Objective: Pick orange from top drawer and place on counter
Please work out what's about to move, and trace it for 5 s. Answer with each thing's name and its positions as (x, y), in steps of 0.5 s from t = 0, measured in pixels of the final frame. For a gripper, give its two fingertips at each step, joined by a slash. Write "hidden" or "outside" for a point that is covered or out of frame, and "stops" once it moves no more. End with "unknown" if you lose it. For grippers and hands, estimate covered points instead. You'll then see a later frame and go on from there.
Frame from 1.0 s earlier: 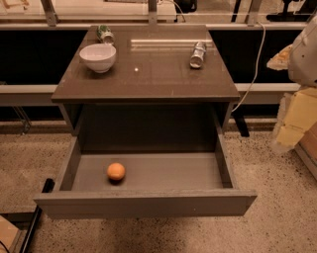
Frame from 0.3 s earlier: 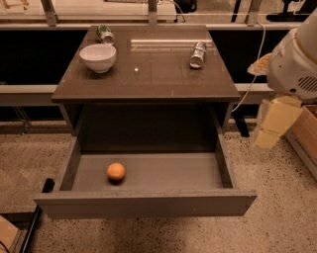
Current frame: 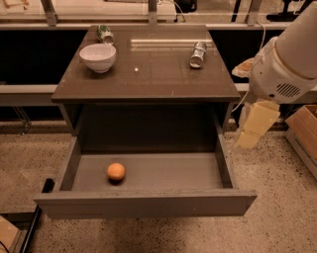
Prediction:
robot gripper: (240, 150)/(232, 73) (226, 152)/(220, 76) (215, 156)/(211, 83) (194, 164)/(192, 98) (173, 168)/(175, 109) (157, 171)/(162, 117) (148, 172)/(155, 122) (134, 177)/(140, 128) (120, 182)/(125, 134) (112, 186)/(118, 141) (109, 186)/(114, 147)

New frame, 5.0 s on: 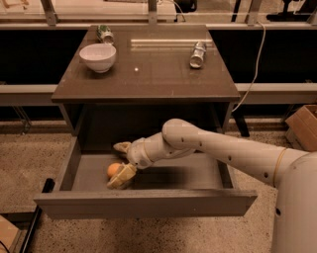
orange: (116, 171) (117, 169) (118, 166) (129, 151) (147, 131) (154, 101) (161, 70) (156, 65) (150, 68) stops
robot gripper: (109, 186)/(114, 147) (110, 180)/(113, 152) (110, 173)/(113, 157) (121, 159)/(123, 142) (138, 141)/(140, 121) (144, 110)/(150, 89) (150, 79)/(159, 58) (145, 71)/(156, 54) (139, 74)/(150, 58) stops

